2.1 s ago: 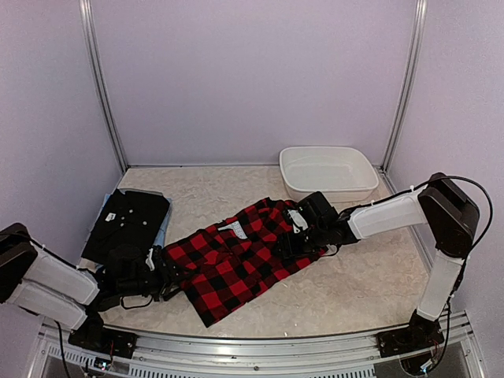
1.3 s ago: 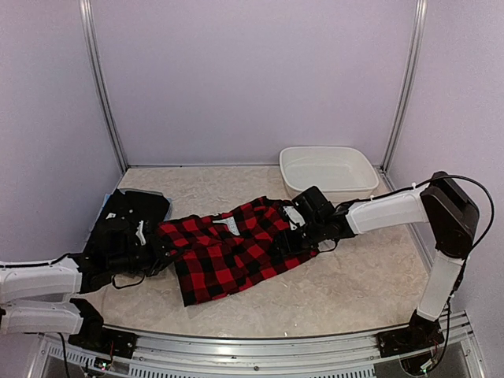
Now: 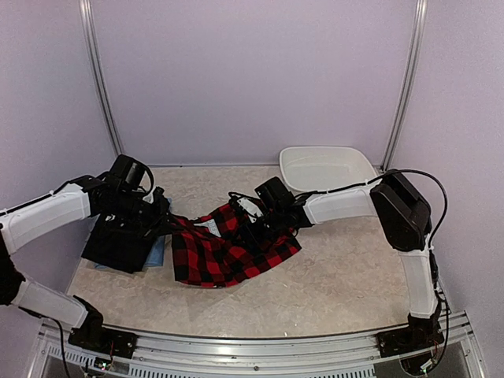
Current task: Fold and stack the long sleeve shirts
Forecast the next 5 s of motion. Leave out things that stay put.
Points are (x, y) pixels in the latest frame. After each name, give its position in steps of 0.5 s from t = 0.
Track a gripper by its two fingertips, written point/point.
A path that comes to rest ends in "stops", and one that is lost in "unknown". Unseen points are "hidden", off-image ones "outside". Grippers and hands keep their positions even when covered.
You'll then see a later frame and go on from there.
red and black plaid shirt: (230, 249) (235, 246) (229, 255) (241, 254) (247, 253) (251, 252) (251, 251) (228, 244) (217, 245) (226, 246) (247, 245)
robot's left gripper: (181, 229)/(182, 228) (189, 221)/(190, 220) (178, 233)/(179, 232) (195, 219)/(195, 218) (210, 214)/(211, 213) (232, 214)/(233, 213) (214, 220)/(215, 220) (176, 216)/(178, 216) (157, 223)/(158, 223) (182, 218)/(183, 219) (224, 221)/(225, 222)
robot's right gripper: (233, 243)/(243, 236) (232, 249)/(242, 242) (217, 265)/(226, 257) (229, 261)/(240, 254) (258, 252)/(269, 248) (256, 255)/(267, 251) (255, 255)/(266, 250) (255, 255)/(265, 250) (257, 249)/(268, 243) (273, 245)/(287, 238) (285, 241)/(300, 236)

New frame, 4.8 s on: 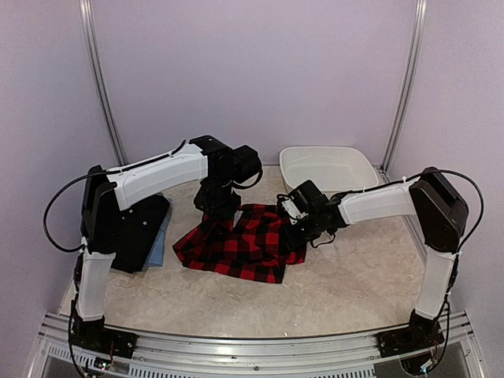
red and black plaid shirt: (243, 246) (256, 244) (268, 246) (269, 245) (269, 241) (268, 240) (268, 239) (273, 236) (282, 238) (286, 239) (295, 236)
robot's left gripper: (215, 216)/(216, 217) (244, 227)/(249, 228) (271, 230)/(285, 231) (260, 213)/(284, 214) (225, 201)/(250, 200) (218, 207)/(242, 205) (207, 210)/(232, 208) (202, 206)/(227, 205) (205, 208)/(230, 209) (213, 217)/(238, 220) (214, 219)/(240, 222)
robot's right gripper: (280, 243)/(295, 237) (283, 242)/(297, 237) (287, 242)/(301, 240) (286, 236)/(302, 238) (268, 232)/(282, 236) (259, 237)/(269, 240) (261, 233)/(262, 234) (271, 218)/(272, 218) (299, 231)/(300, 231) (306, 238)/(306, 239) (314, 231)/(315, 231)

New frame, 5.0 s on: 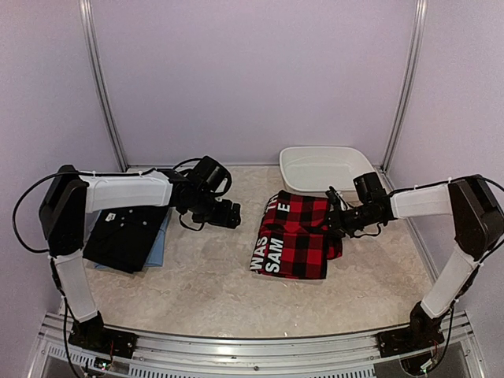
red and black plaid shirt: (296, 235) (302, 235) (304, 236) (305, 236) (305, 236) (304, 236) (301, 237) (301, 238) (301, 238) (304, 236) (310, 230)
robot's left gripper: (214, 219)/(240, 223) (220, 223)/(245, 227) (233, 228)/(258, 234) (260, 239)/(284, 246) (264, 245)/(288, 253) (262, 248)/(288, 254) (265, 250)/(290, 255) (263, 249)/(288, 254) stops
robot's right gripper: (315, 231)/(316, 231) (326, 227)/(332, 230) (332, 219)/(341, 221) (335, 224)/(347, 226) (330, 227)/(348, 233) (324, 231)/(334, 239) (321, 233)/(328, 241) (325, 234)/(336, 243) (331, 234)/(345, 243) (313, 231)/(321, 240) (313, 238)/(314, 239)

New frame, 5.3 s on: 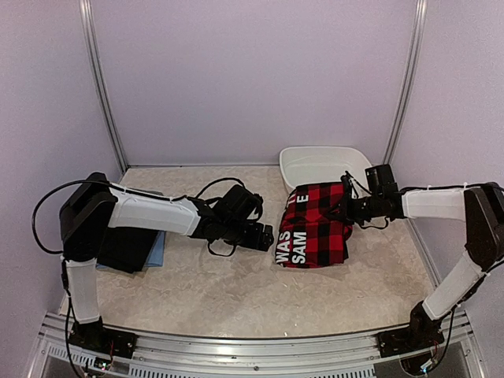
red and black plaid shirt: (314, 226) (360, 214) (348, 240) (320, 249) (289, 256) (284, 257) stops
robot's left gripper: (247, 236)/(272, 241) (207, 198)/(234, 198) (195, 199)/(221, 199) (180, 203)/(206, 203) (173, 201)/(198, 199) (175, 201)/(201, 199) (182, 201)/(207, 198) (216, 212)/(239, 213) (235, 216)/(257, 219) (234, 235)/(251, 240) (219, 215)/(244, 219)
robot's right gripper: (326, 214)/(328, 215) (357, 188)/(360, 188) (332, 226)/(334, 225) (274, 254)/(277, 251) (256, 272)/(269, 259) (258, 288)/(278, 268) (272, 238)/(290, 229) (273, 261)/(285, 255) (276, 281)/(286, 275) (278, 264)/(295, 255) (301, 239)/(322, 233)

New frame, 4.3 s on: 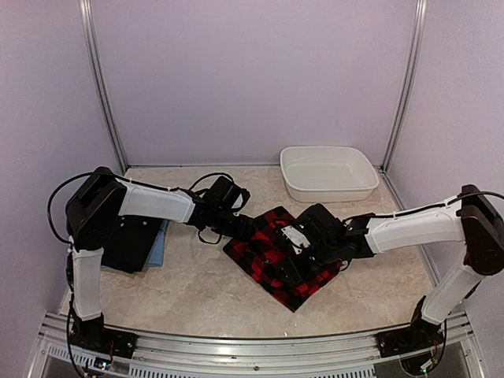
red and black plaid shirt: (283, 258) (282, 258) (282, 258) (283, 258) (275, 257) (264, 255) (254, 254) stops
robot's left gripper: (236, 229)/(254, 233) (227, 233)/(247, 239) (212, 216)/(237, 216) (228, 258)/(250, 256) (227, 257)/(247, 253) (203, 230)/(225, 225) (204, 255)/(222, 247) (212, 259)/(223, 249) (217, 260)/(224, 249) (224, 262)/(229, 254) (224, 255)/(225, 254)
robot's right gripper: (275, 277)/(289, 269) (292, 250)/(312, 243) (304, 239)/(324, 235) (305, 256)/(323, 255) (293, 269)/(308, 269) (273, 261)/(290, 260) (282, 245)/(300, 247) (276, 248)/(290, 252) (274, 249)/(285, 252) (271, 253)/(280, 256) (271, 253)/(280, 256)

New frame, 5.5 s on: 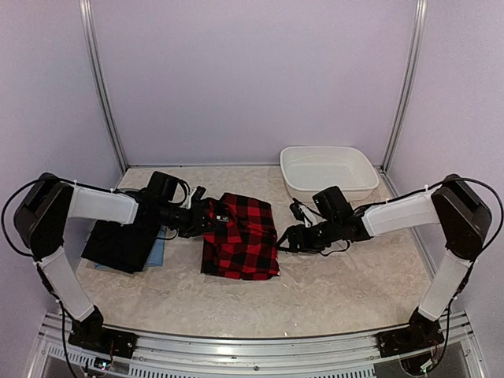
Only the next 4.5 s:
red and black plaid shirt: (240, 238) (201, 224) (174, 219) (146, 214) (133, 215) (125, 218) stops
robot's left gripper: (218, 228)/(218, 228) (184, 211)/(185, 211) (149, 200)/(151, 200) (124, 195)/(125, 195) (99, 202)/(101, 202) (94, 214)/(101, 214) (75, 207)/(99, 207) (78, 177)/(105, 167) (93, 149)/(120, 139) (107, 139)/(136, 135)
robot's right gripper: (277, 247)/(292, 248) (282, 241)/(297, 240) (279, 249)/(293, 248) (277, 252)/(290, 250) (277, 254)/(289, 253) (278, 250)/(290, 249) (281, 245)/(294, 243) (300, 205)/(325, 201) (333, 163)/(362, 160) (345, 150)/(375, 145)

